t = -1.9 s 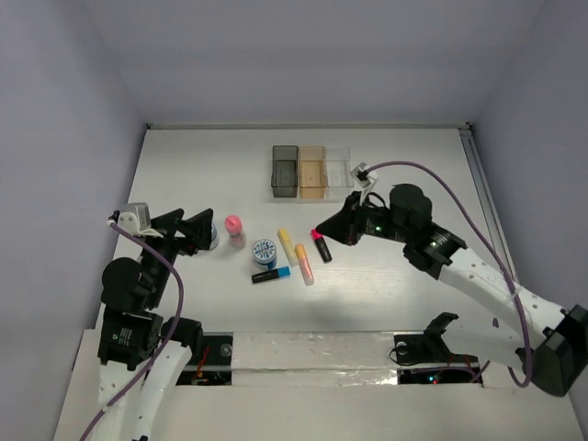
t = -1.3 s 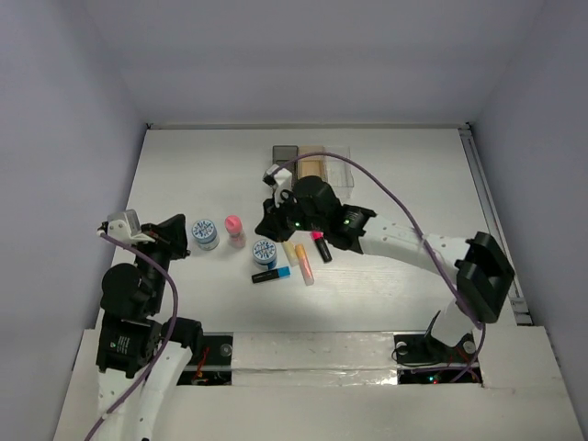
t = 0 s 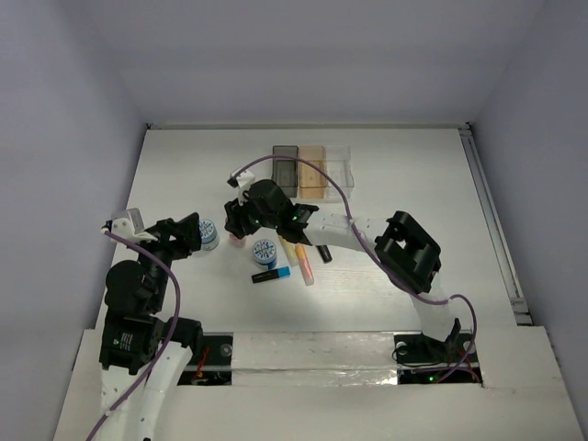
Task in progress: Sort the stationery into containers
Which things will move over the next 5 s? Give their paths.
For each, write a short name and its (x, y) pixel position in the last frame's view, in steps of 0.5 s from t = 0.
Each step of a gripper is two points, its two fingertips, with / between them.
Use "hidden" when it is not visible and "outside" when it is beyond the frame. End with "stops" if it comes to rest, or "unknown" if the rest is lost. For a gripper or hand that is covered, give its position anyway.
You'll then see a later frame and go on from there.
pink-capped clear tube: (235, 232) (238, 227) (263, 186) (339, 144) (343, 159) (339, 159) (339, 162) (340, 163) (342, 172) stops
right gripper: (227, 229)/(243, 230) (230, 223)/(246, 225) (256, 181)/(271, 187) (334, 139)/(348, 143) (337, 154)/(351, 156) (334, 154)/(348, 157) (334, 159)/(348, 163) (335, 161)/(349, 165) (338, 168)/(353, 173) (319, 171)/(330, 188) (252, 259)/(273, 266)

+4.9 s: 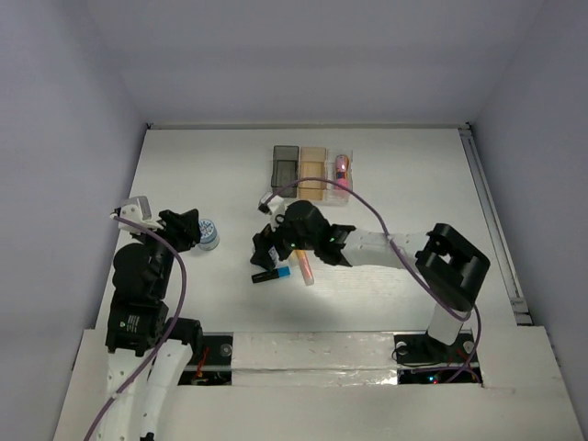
blue jar with patterned lid: (265, 254) (265, 254) (265, 253) (275, 224) (303, 156) (311, 157) (313, 168) stops
left gripper: (168, 210)/(197, 209) (171, 207)/(199, 209) (171, 207)/(199, 209) (175, 214)/(202, 214) (182, 228)/(210, 225) (188, 233)/(218, 227) (192, 231)/(221, 222) (195, 231)/(224, 222) (197, 230)/(225, 220) (199, 228)/(227, 219) (202, 226)/(230, 218)
right gripper: (253, 260)/(272, 267) (249, 257)/(277, 260) (251, 257)/(277, 257) (263, 229)/(287, 227) (293, 161)/(315, 158) (301, 161)/(323, 157) (299, 167)/(325, 162) (314, 164)/(328, 167) (312, 174)/(323, 186) (331, 175)/(341, 191) (350, 176)/(360, 196)

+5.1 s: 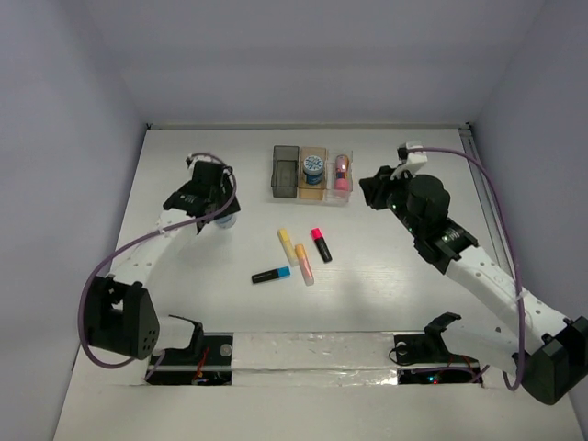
blue jar with patterned lid: (222, 213) (268, 188) (313, 163) (314, 161) (314, 160) hidden hidden hidden hidden hidden hidden
left gripper: (210, 215)/(238, 209) (255, 192)/(282, 188) (300, 168)/(326, 167) (300, 167)/(327, 166) (300, 166)/(327, 165) (300, 167)/(326, 167) (301, 164)/(328, 163) (300, 165)/(326, 165) stops
right gripper: (360, 181)/(369, 204) (367, 192)/(375, 216) (373, 204)/(380, 229) stops

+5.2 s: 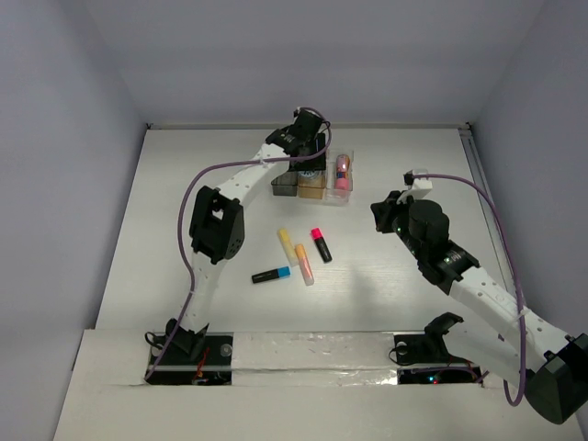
black highlighter with blue cap: (271, 275) (271, 275) (271, 275) (271, 275) (271, 275) (270, 276) (270, 279) (274, 268) (278, 211) (284, 161) (282, 162)
left gripper: (299, 168)/(324, 168) (299, 171)/(324, 171) (294, 167)/(319, 166) (278, 190)/(300, 188) (260, 263)/(277, 264) (270, 270)/(285, 277) (268, 277)/(284, 282) (269, 270)/(281, 273) (273, 217)/(285, 217) (278, 164)/(290, 164) (276, 164)/(290, 165)
right gripper: (371, 205)/(378, 230) (371, 205)/(378, 230) (369, 207)/(376, 231) (354, 217)/(363, 237) (329, 232)/(339, 245) (326, 232)/(336, 245) (325, 233)/(335, 246) (321, 241)/(333, 251) (316, 246)/(334, 250) (316, 246)/(333, 249) (318, 248)/(330, 246)

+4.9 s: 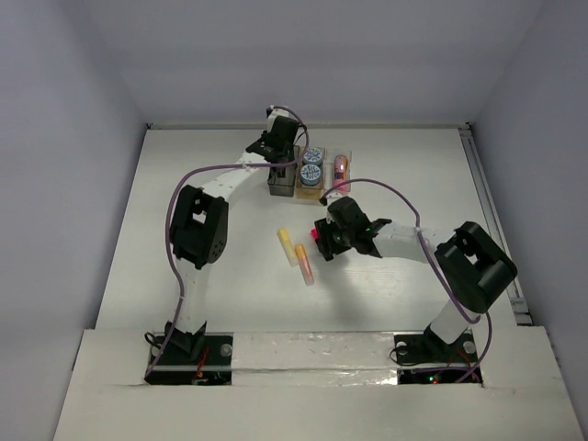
black highlighter with blue cap: (282, 160) (280, 176) stops
black highlighter with pink cap: (322, 244) (322, 244) (322, 240) (302, 202) (279, 171) (286, 173) stops
yellow highlighter: (288, 246) (288, 246) (288, 246) (288, 246) (288, 246) (288, 246) (288, 246) (288, 246) (288, 246) (284, 222) (279, 165)
left gripper: (277, 164)/(288, 164) (272, 166)/(296, 168) (263, 207)/(280, 205) (250, 255)/(263, 252) (257, 267)/(267, 263) (260, 272)/(273, 267) (272, 265)/(286, 261) (280, 255)/(295, 251) (282, 248)/(294, 245) (278, 223)/(290, 221) (274, 167)/(286, 166)
right gripper: (318, 248)/(330, 246) (318, 248)/(329, 244) (318, 244)/(329, 240) (299, 206)/(310, 203) (275, 175)/(286, 172) (278, 168)/(294, 168) (304, 179)/(316, 182) (328, 220)/(339, 233) (321, 254)/(335, 263) (317, 264)/(331, 272) (323, 260)/(337, 269)

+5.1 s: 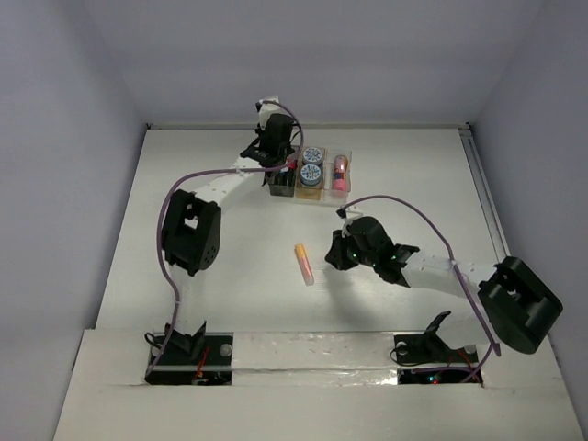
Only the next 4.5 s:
yellow highlighter: (278, 152) (286, 163) (286, 167) (285, 171) (285, 171) hidden (285, 171) stops
orange highlighter: (304, 264) (304, 264) (304, 264) (304, 262) (300, 241) (283, 176) (283, 160) (277, 169) stops
left gripper: (273, 154)/(285, 154) (275, 163)/(290, 163) (269, 163)/(289, 163) (236, 162)/(260, 168) (216, 219)/(241, 215) (221, 230)/(245, 227) (221, 232)/(246, 228) (221, 229)/(246, 224) (210, 210)/(237, 206) (195, 193)/(224, 191)
right gripper: (325, 259)/(339, 268) (318, 259)/(330, 270) (311, 262)/(323, 270) (300, 267)/(314, 264) (296, 246)/(307, 244) (278, 179)/(289, 178) (279, 160)/(291, 161) (289, 160)/(302, 167) (351, 159)/(367, 173) (411, 180)/(437, 182)

